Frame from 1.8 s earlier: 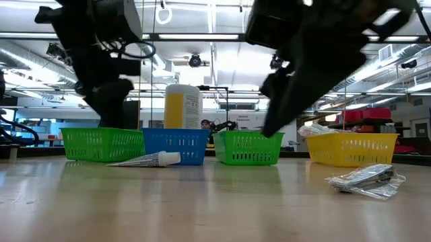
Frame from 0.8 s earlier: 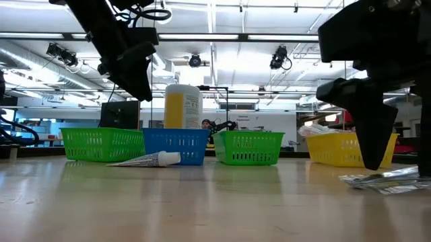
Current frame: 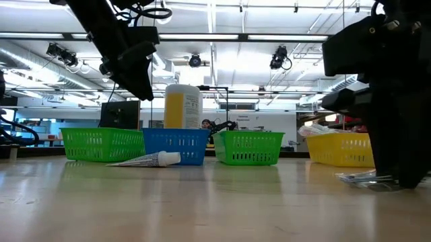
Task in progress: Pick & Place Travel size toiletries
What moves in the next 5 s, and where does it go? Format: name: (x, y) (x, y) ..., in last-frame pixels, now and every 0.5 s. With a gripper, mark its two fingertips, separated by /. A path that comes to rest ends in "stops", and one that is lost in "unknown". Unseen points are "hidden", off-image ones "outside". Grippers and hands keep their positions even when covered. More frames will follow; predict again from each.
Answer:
clear plastic toiletry packet: (387, 179) (306, 138) (224, 96) (192, 83) (192, 82) (193, 84) (193, 85) (187, 96) (180, 114) (172, 133) hidden
robot's left gripper: (145, 99)/(151, 99) (140, 83)/(146, 81) (126, 65)/(130, 60) (125, 70)/(128, 66) (158, 60)/(164, 48) (181, 83)/(189, 70) (187, 77)/(189, 74) (186, 80)/(187, 78) (174, 101)/(176, 100) (177, 125)/(179, 124) (178, 113)/(183, 111)
robot's right gripper: (401, 188)/(385, 184) (374, 180)/(363, 178) (229, 106)/(230, 107) (191, 87)/(194, 89) (192, 89)/(195, 91) (194, 90)/(196, 91) (194, 90)/(196, 91) (193, 92)/(199, 94) (225, 114)/(232, 115) (269, 98)/(269, 105) (269, 97)/(270, 105)

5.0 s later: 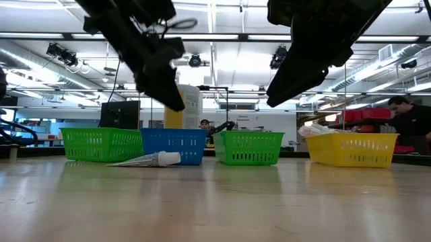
white toothpaste tube: (148, 160) (148, 160) (148, 160) (148, 160) (147, 160) (144, 160) (142, 156) (139, 145) (119, 98) hidden hidden
robot's left gripper: (178, 113)/(183, 111) (168, 93)/(166, 91) (158, 136)/(154, 141) (165, 141)/(159, 148) (163, 152)/(158, 160) (158, 158)/(150, 165) (155, 160)/(153, 162) (153, 147)/(151, 147) (128, 97)/(129, 97) (124, 125)/(126, 127) (122, 134)/(126, 138)
robot's right gripper: (269, 97)/(270, 105) (268, 96)/(269, 104) (261, 88)/(262, 99) (260, 87)/(262, 98) (260, 86)/(261, 97) (259, 86)/(261, 97) (260, 86)/(261, 97) (261, 86)/(262, 98) (262, 87)/(263, 98) (261, 86)/(262, 98) (266, 91)/(266, 101)

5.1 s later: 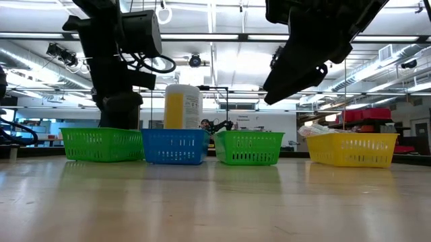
clear plastic toiletry packet: hidden hidden hidden hidden hidden hidden (427, 165) (332, 127) (282, 114) (248, 109) (229, 104)
robot's left gripper: (122, 134)/(126, 138) (126, 110)/(131, 112) (134, 91)/(140, 90) (135, 91)/(140, 90) (135, 91)/(140, 90) (135, 91)/(140, 90) (147, 85)/(151, 81) (169, 53)/(172, 37) (177, 82)/(183, 66) (211, 94)/(218, 77) (218, 99)/(226, 82)
robot's right gripper: (266, 91)/(267, 102) (321, 120)/(320, 127) outside outside outside outside outside (349, 136)/(352, 139) (243, 113)/(246, 116) (240, 117)/(243, 118) (232, 113)/(235, 114)

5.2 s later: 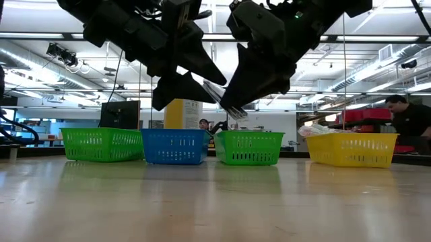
clear plastic toiletry packet: (225, 101) (220, 107) (215, 113) (200, 110) (178, 103) (183, 124) (185, 126) hidden hidden hidden hidden
robot's left gripper: (217, 100)/(225, 83) (222, 94)/(223, 90) (220, 97)/(221, 95) (207, 88)/(208, 86) (178, 91)/(180, 90) (186, 121)/(187, 120) (189, 120)/(191, 119) (189, 122)/(192, 121) (191, 128)/(194, 127) (189, 133)/(195, 131) (171, 86)/(172, 84)
robot's right gripper: (224, 107)/(227, 109) (222, 105)/(225, 107) (221, 108)/(226, 111) (254, 131)/(262, 134) (260, 132)/(268, 134) (262, 132)/(270, 135) (262, 132)/(270, 135) (261, 131)/(270, 135) (261, 131)/(270, 135) (258, 129)/(267, 134) (256, 68)/(258, 74)

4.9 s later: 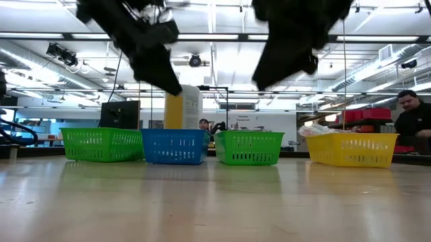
robot's left gripper: (178, 98)/(181, 95) (145, 33)/(145, 33) outside (102, 8)/(102, 8) (108, 30)/(108, 30) (108, 37)/(108, 37) (108, 45)/(108, 44) (107, 55)/(106, 54) stops
robot's right gripper: (255, 92)/(261, 99) outside outside (339, 4)/(337, 5) (377, 6)/(375, 8) (380, 23)/(377, 25) (383, 38)/(379, 40) (370, 42)/(367, 43) stops

